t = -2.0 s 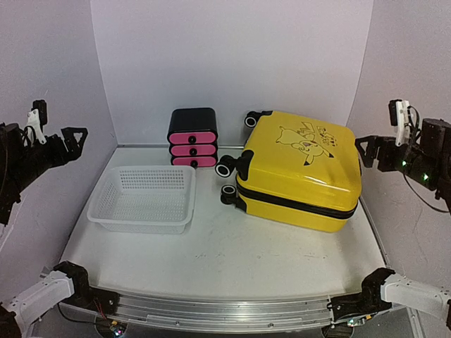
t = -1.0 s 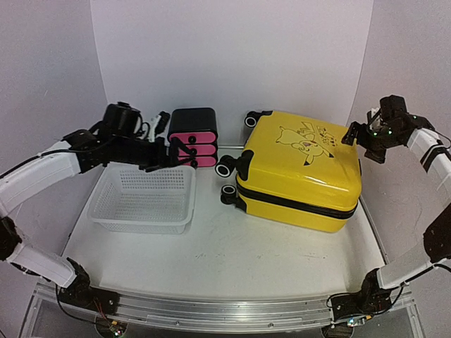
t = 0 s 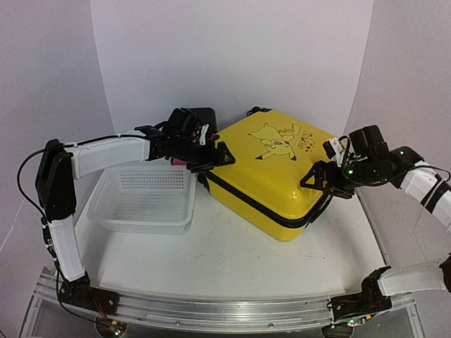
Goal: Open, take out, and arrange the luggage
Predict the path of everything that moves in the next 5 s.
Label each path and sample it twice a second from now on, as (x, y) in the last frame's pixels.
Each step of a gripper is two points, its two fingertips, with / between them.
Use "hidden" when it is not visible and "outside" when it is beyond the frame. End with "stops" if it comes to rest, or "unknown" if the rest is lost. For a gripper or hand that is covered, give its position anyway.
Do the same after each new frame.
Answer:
yellow Pikachu suitcase: (273, 170) (273, 170) (273, 170) (271, 170) (275, 170) (275, 170) (275, 170) (275, 170) (286, 174) (296, 176) (293, 173)
robot's left gripper: (215, 167)/(235, 162) (212, 181)/(235, 177) (219, 189)/(242, 185) (227, 194)/(249, 191) (246, 195)/(268, 192) (211, 173)/(233, 166) (212, 174)/(234, 167) (216, 182)/(238, 176) (233, 176)/(253, 169) (248, 164)/(267, 155) (225, 151)/(246, 147)
robot's right gripper: (302, 182)/(324, 190) (316, 132)/(339, 142) (315, 124)/(332, 136) (325, 138)/(338, 148) (327, 171)/(342, 187) (344, 191)/(351, 205) (330, 197)/(336, 207) (329, 198)/(333, 203) (339, 211)/(341, 213) (341, 225)/(343, 228) (322, 223)/(328, 229)

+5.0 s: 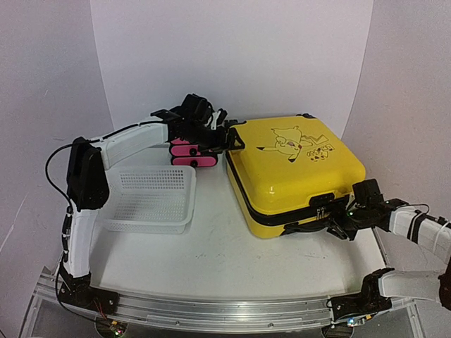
robot's left gripper: (224, 152)/(245, 148) (227, 179)/(251, 182) (231, 185)/(254, 186) (233, 186)/(254, 186) (236, 186)/(257, 186) (238, 185)/(259, 185) (243, 180)/(266, 179) (241, 172)/(264, 170) (238, 163)/(260, 160) (233, 151)/(254, 149) (222, 170)/(245, 171)
robot's right gripper: (321, 223)/(327, 229) (327, 216)/(342, 222) (318, 212)/(325, 214) (310, 209)/(317, 211) (312, 211)/(319, 213) (325, 213)/(335, 216) (333, 217)/(342, 224) (326, 211)/(334, 223) (320, 212)/(324, 218) (306, 226)/(316, 233) (337, 158)/(364, 165)

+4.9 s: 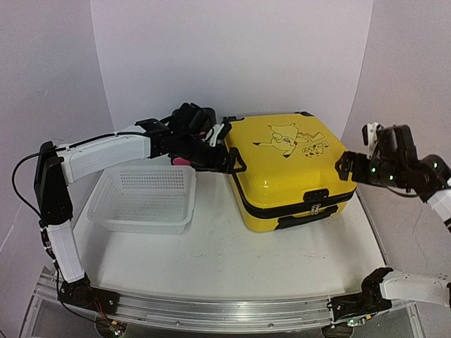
yellow Pikachu suitcase: (290, 170) (287, 170) (283, 170) (267, 174) (272, 174) (282, 174) (291, 175) (291, 174) (290, 173) (287, 172) (281, 170)
robot's left gripper: (222, 168)/(245, 170) (232, 180)/(254, 179) (230, 173)/(250, 169) (208, 160)/(228, 154) (209, 160)/(228, 154) (230, 169)/(249, 163) (234, 172)/(253, 166) (233, 173)/(252, 167) (230, 179)/(250, 175) (232, 185)/(256, 183) (216, 188)/(240, 191)
robot's right gripper: (336, 166)/(363, 171) (335, 139)/(354, 155) (334, 151)/(348, 165) (314, 172)/(332, 182) (305, 220)/(320, 223) (291, 217)/(302, 217) (304, 217)/(312, 217) (301, 220)/(309, 219) (304, 218)/(307, 218) (312, 218)/(313, 218) (298, 216)/(299, 215)

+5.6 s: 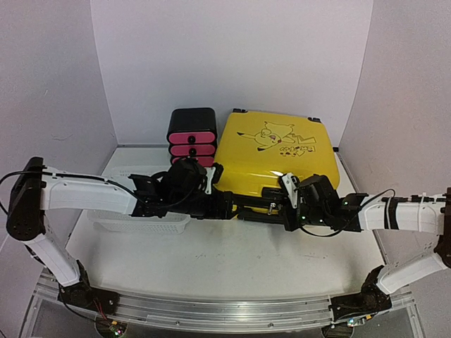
yellow Pikachu suitcase: (275, 168) (271, 167) (268, 167) (269, 167) (272, 167) (285, 168) (277, 166) stops
robot's left gripper: (222, 210)/(242, 209) (234, 229)/(249, 216) (240, 230)/(252, 214) (242, 219)/(250, 205) (248, 215)/(251, 210) (240, 214)/(242, 211) (221, 192)/(235, 188) (215, 197)/(231, 204) (207, 190)/(224, 203) (209, 161)/(232, 165) (201, 155)/(226, 157)
robot's right gripper: (280, 213)/(281, 213) (272, 213)/(272, 212) (268, 213)/(268, 213) (268, 213)/(268, 213) (275, 212)/(275, 212) (295, 214)/(295, 214) (283, 217)/(296, 215) (284, 227)/(298, 224) (273, 203)/(289, 202) (279, 207)/(296, 207) (271, 206)/(285, 206)

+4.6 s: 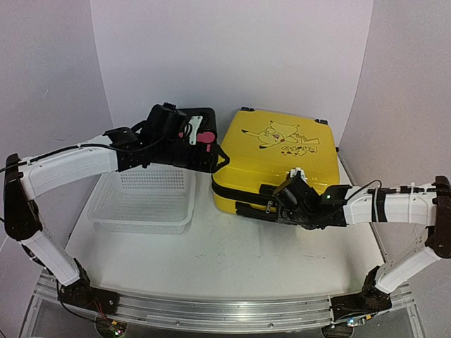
robot's left gripper: (206, 159)/(229, 162) (203, 157)/(228, 160) (208, 161)/(231, 164) (208, 164)/(232, 167) (203, 175)/(226, 179) (201, 178)/(226, 181) (194, 178)/(219, 181) (198, 183)/(220, 187) (251, 215)/(265, 236) (269, 213)/(272, 236) (278, 198)/(280, 219)
robot's right gripper: (279, 207)/(296, 207) (271, 206)/(284, 207) (280, 207)/(281, 207) (287, 208)/(296, 208) (275, 205)/(285, 206) (276, 203)/(283, 204) (286, 206)/(289, 206) (319, 209)/(321, 209) (309, 211)/(311, 211) (327, 207)/(334, 207) (324, 214)/(335, 215)

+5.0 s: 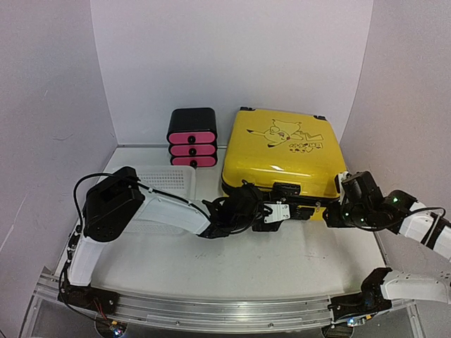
robot's left gripper: (278, 198)/(280, 219) (278, 203)/(280, 216) (276, 207)/(277, 220) (270, 204)/(272, 222) (270, 212)/(271, 221) (272, 211)/(273, 220) (275, 207)/(276, 217) (276, 207)/(276, 217) (275, 207)/(276, 214) stops
robot's right gripper: (324, 214)/(335, 215) (316, 213)/(328, 217) (315, 210)/(327, 215) (316, 211)/(330, 216) (317, 210)/(331, 215) (318, 211)/(331, 215) (318, 211)/(331, 216) (317, 213)/(331, 218) (315, 199)/(325, 203) (313, 205)/(323, 207) (327, 205)/(327, 205)

